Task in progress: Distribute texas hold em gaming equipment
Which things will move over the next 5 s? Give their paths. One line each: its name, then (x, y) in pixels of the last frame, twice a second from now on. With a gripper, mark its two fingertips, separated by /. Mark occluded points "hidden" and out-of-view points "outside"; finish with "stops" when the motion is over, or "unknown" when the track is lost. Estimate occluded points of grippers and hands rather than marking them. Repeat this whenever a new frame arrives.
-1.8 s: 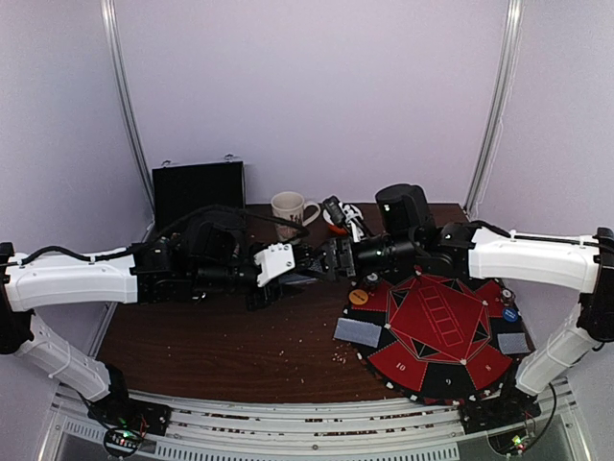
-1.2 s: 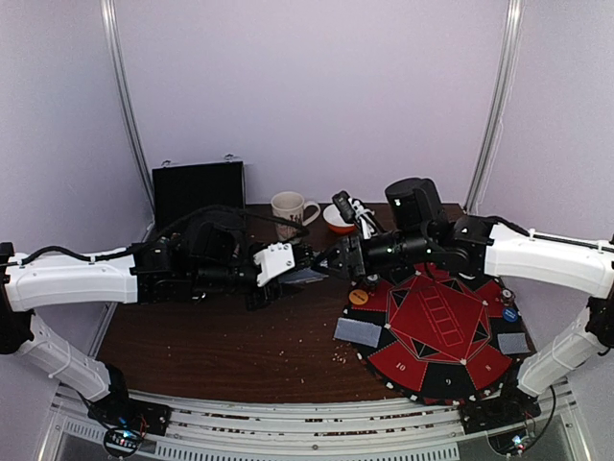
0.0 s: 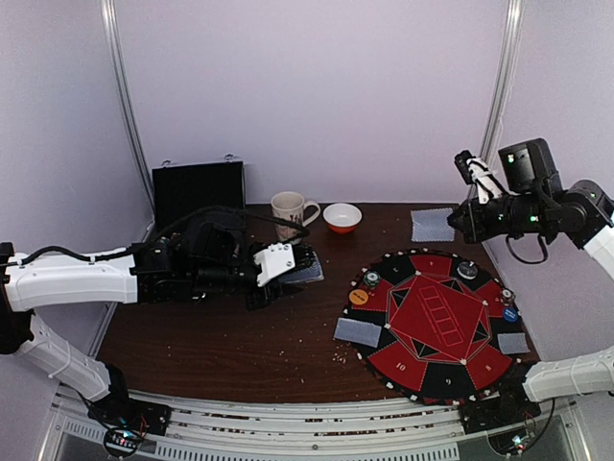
blue-backed playing card: (433, 225) (490, 314) (498, 339) (501, 342) stops
playing card with many black pips: (299, 268) (300, 269) (303, 271) (303, 271) (304, 271) (304, 271) (304, 271) (303, 269) (301, 266) (304, 264) (313, 258)
right gripper: (447, 219)/(448, 222) (496, 306)/(499, 308) (503, 328)/(505, 330) (507, 331)/(511, 333) (502, 324)/(518, 330) (460, 278)/(476, 289) (371, 237)/(378, 251) (315, 255)/(316, 266) (308, 258)/(309, 265) (314, 257)/(314, 260) (324, 247)/(325, 250)

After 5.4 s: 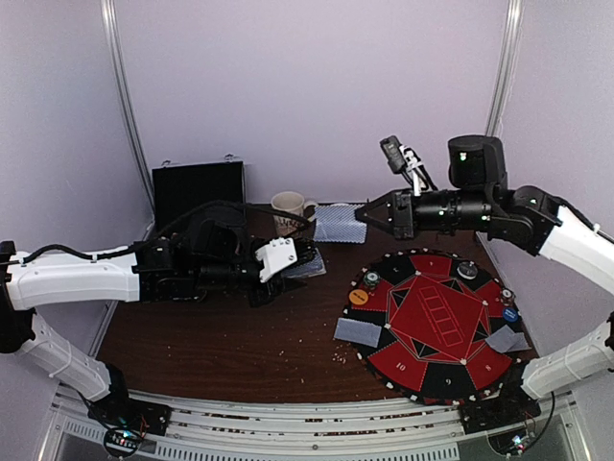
playing card with many black pips: (341, 223) (408, 254) (445, 291) (455, 313) (442, 289) (437, 290) (435, 289) stops
right gripper: (354, 212)/(355, 216) (412, 252)/(415, 254) (439, 291)/(442, 292) (440, 312)/(443, 313) (428, 290)/(430, 290) (422, 292)/(424, 294) (421, 289)/(423, 291) (419, 286)/(421, 288) (416, 282)/(423, 288) (395, 235)/(402, 244) (363, 213)/(369, 225)

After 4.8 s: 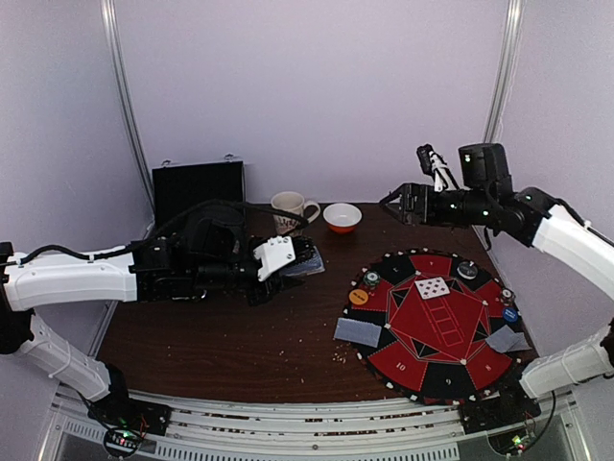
playing card with spade pips: (300, 261) (300, 261) (299, 261) (299, 261) (304, 258) (323, 248) (408, 220) (455, 269) (456, 295) (451, 305) (443, 307)
right gripper: (379, 202)/(387, 213) (324, 240)/(328, 251) (309, 252)/(311, 261) (306, 257)/(307, 262) (316, 249)/(317, 252) (339, 234)/(340, 238) (420, 214)/(421, 218) (448, 272)/(451, 273) (440, 295)/(443, 296) (436, 304)/(439, 306) (428, 304)/(431, 306)

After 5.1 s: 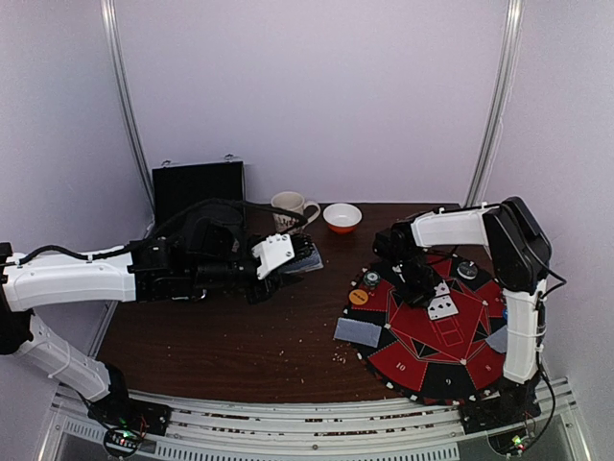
playing card with spade pips: (441, 307) (441, 307) (437, 301) (433, 296) stops
right gripper: (426, 303)/(429, 305) (426, 303)/(429, 305) (422, 298)/(425, 300) (417, 293)/(420, 295) (410, 286)/(418, 289) (374, 236)/(388, 243) (324, 230)/(332, 238) (312, 246)/(316, 256) (304, 251)/(307, 261) (308, 255)/(310, 261) (316, 255)/(317, 259)

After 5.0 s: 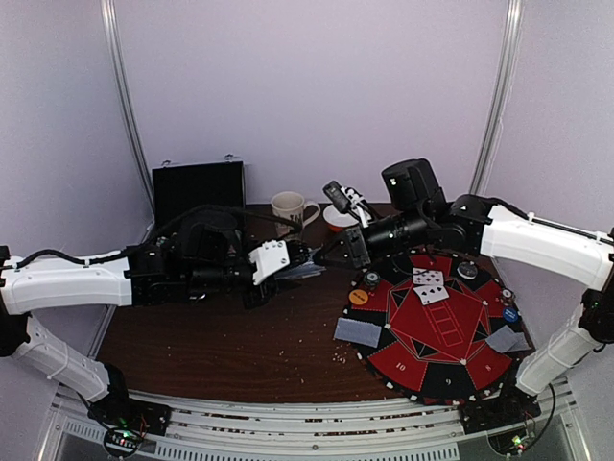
playing card with red pips: (301, 262) (334, 239) (406, 247) (456, 291) (449, 310) (443, 315) (444, 311) stops
right gripper: (313, 257)/(314, 261) (348, 234)/(349, 238) (412, 244)/(414, 246) (442, 290)/(445, 291) (434, 311)/(436, 312) (428, 317)/(431, 319) (428, 311)/(431, 313) (424, 306)/(429, 309) (410, 289)/(426, 289) (353, 252)/(361, 261) (314, 246)/(317, 257)

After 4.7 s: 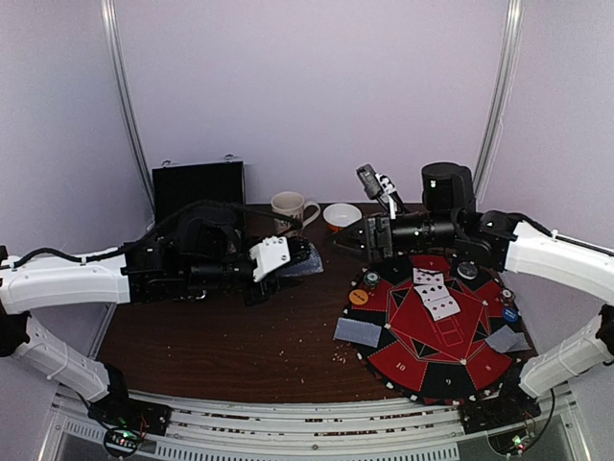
blue-backed playing card: (298, 261) (298, 261) (298, 259) (306, 254) (352, 237) (424, 262) (450, 332) (453, 330) stops
right gripper: (330, 237)/(334, 251) (305, 251)/(308, 261) (308, 255)/(309, 259) (318, 247)/(319, 251) (364, 227)/(366, 231) (432, 252)/(434, 255) (453, 320)/(456, 322) (458, 319)/(461, 321) (461, 320)/(464, 322) (458, 319)/(462, 320) (456, 314)/(464, 314)

